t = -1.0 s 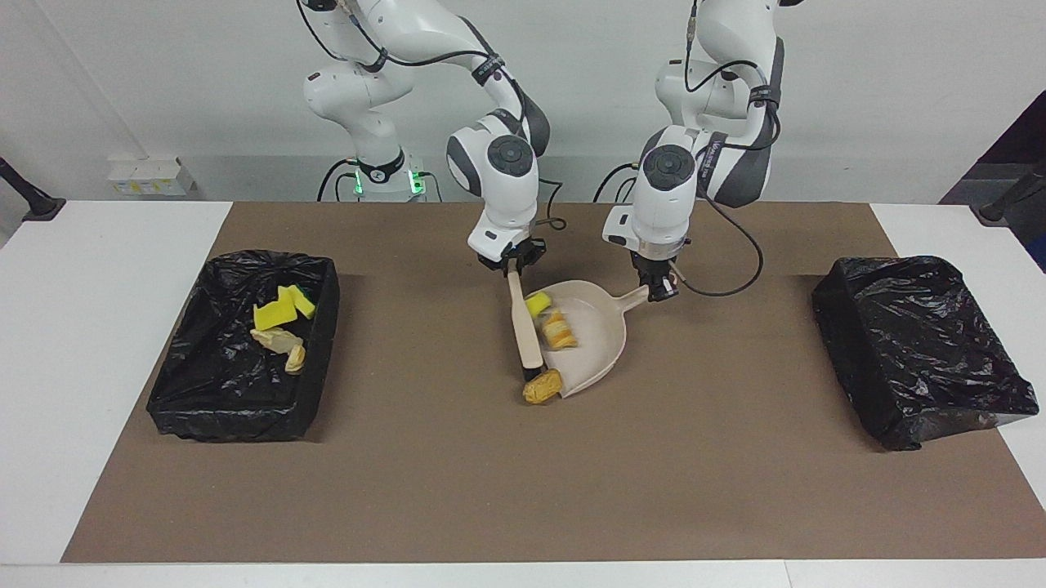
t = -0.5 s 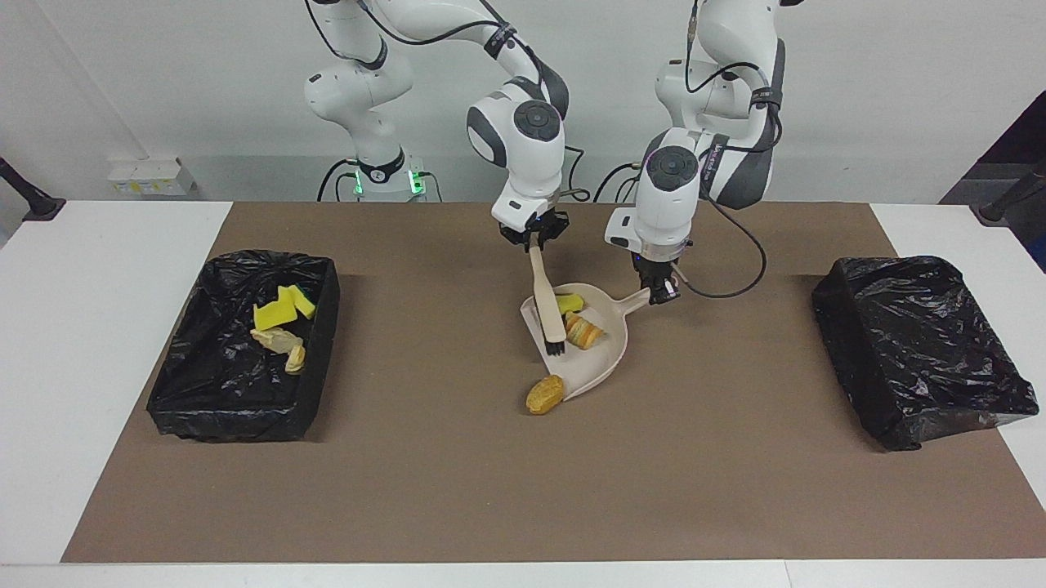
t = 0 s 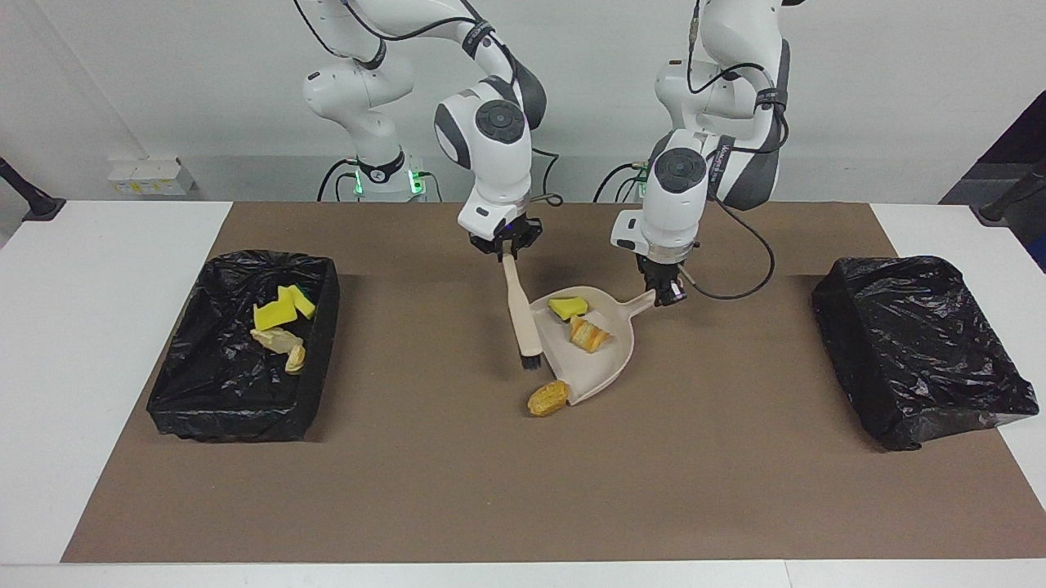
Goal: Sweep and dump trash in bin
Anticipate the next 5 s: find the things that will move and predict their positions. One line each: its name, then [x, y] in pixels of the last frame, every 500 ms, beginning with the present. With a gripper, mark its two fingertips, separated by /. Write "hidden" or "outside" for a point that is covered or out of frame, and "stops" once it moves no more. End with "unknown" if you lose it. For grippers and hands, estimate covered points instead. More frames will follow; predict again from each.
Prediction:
beige hand brush: [520, 309] [534, 343] [539, 356] [518, 316] [518, 278] [564, 258] [581, 251] stops
beige dustpan: [587, 338] [590, 342] [597, 346] [615, 349] [644, 348] [726, 341] [822, 322] [908, 319] [975, 321] [985, 320] [1008, 292]
yellow sponge piece: [567, 307] [569, 310] [576, 312] [596, 314] [625, 311] [703, 305] [794, 286] [870, 286] [923, 291] [909, 300] [907, 302]
striped croissant piece: [588, 335] [591, 337] [598, 339] [617, 343] [645, 343] [726, 337] [819, 316] [897, 315] [951, 321] [936, 332] [931, 336]
golden bread roll: [547, 397] [570, 384] [594, 375] [619, 377] [651, 377] [732, 373] [828, 351] [906, 349] [959, 354] [938, 375] [930, 385]
robot's left gripper: [654, 295]/[663, 306] [654, 295]/[663, 306] [654, 295]/[663, 306] [669, 304]/[677, 316] [717, 310]/[725, 323] [809, 304]/[819, 319] [913, 289]/[924, 303] [1019, 270]/[1032, 283] outside outside outside
robot's right gripper: [476, 289]/[489, 287] [487, 349]/[500, 346] [530, 294]/[541, 291] [510, 267]/[522, 266] [505, 221]/[519, 221] [562, 207]/[574, 207] [578, 208]/[589, 209] [569, 213]/[580, 214] [568, 213]/[579, 214] [562, 217]/[582, 218] [535, 231]/[577, 233]

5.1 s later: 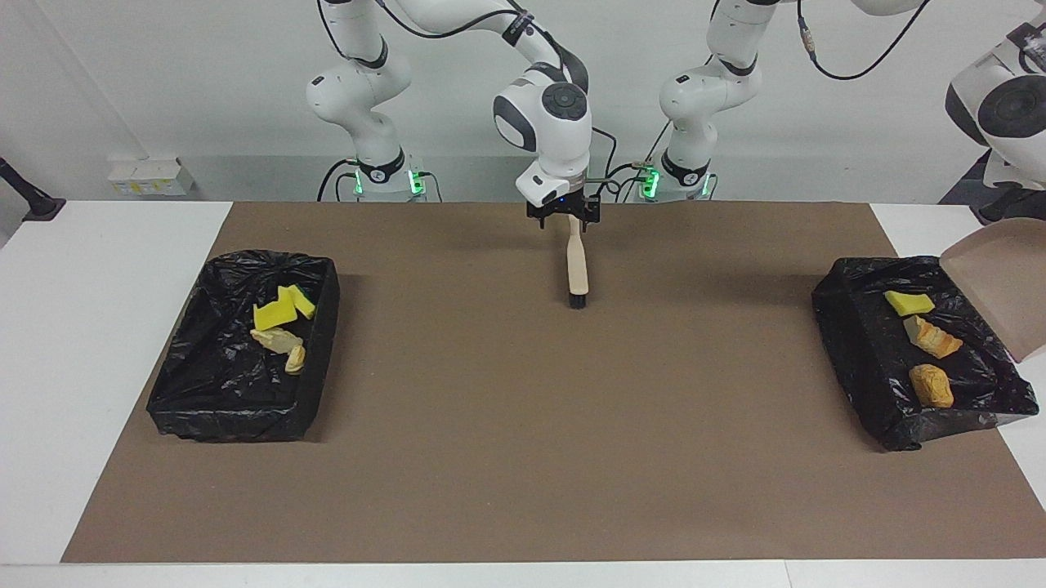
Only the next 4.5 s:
beige dustpan: [1013, 286] [1017, 278] [877, 337] [759, 378] [662, 400] [603, 393] [591, 384] stops
robot's left gripper: outside outside [952, 264]/[970, 275] [808, 294]/[826, 303] [668, 322]/[685, 327] [579, 315]/[595, 316] [577, 307]/[606, 307] [654, 321]/[702, 320] [765, 298]/[817, 301] [796, 237]/[852, 242]
robot's right gripper: [524, 233]/[567, 235] [424, 215]/[470, 222] [306, 218]/[351, 225] [246, 227]/[295, 236] [225, 217]/[282, 228] [255, 193]/[317, 201] [264, 195]/[324, 202] stops

